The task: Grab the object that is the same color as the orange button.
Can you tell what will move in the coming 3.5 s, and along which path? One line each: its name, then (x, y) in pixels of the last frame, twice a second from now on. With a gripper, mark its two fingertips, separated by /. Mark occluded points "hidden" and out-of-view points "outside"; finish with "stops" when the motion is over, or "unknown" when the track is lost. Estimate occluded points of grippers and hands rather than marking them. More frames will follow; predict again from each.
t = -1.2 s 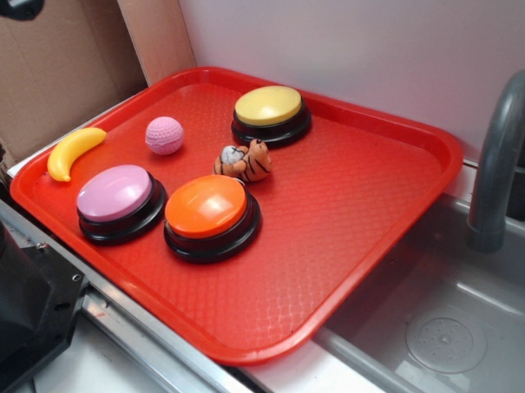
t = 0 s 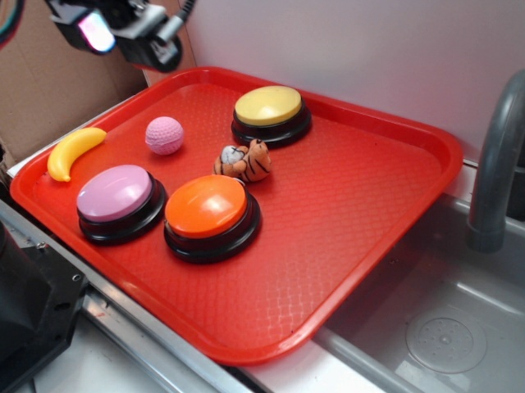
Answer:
orange plush tiger: (244, 162) (244, 162) (244, 162) (244, 161) (244, 160) (239, 151) (217, 114) (195, 77)
robot's right gripper: (113, 53)/(162, 65) (177, 93)/(229, 107) (211, 133)/(261, 152) (221, 158)/(269, 181) (232, 162)/(281, 184) (236, 166)/(275, 181) (224, 158)/(264, 169) (198, 97)/(238, 100)

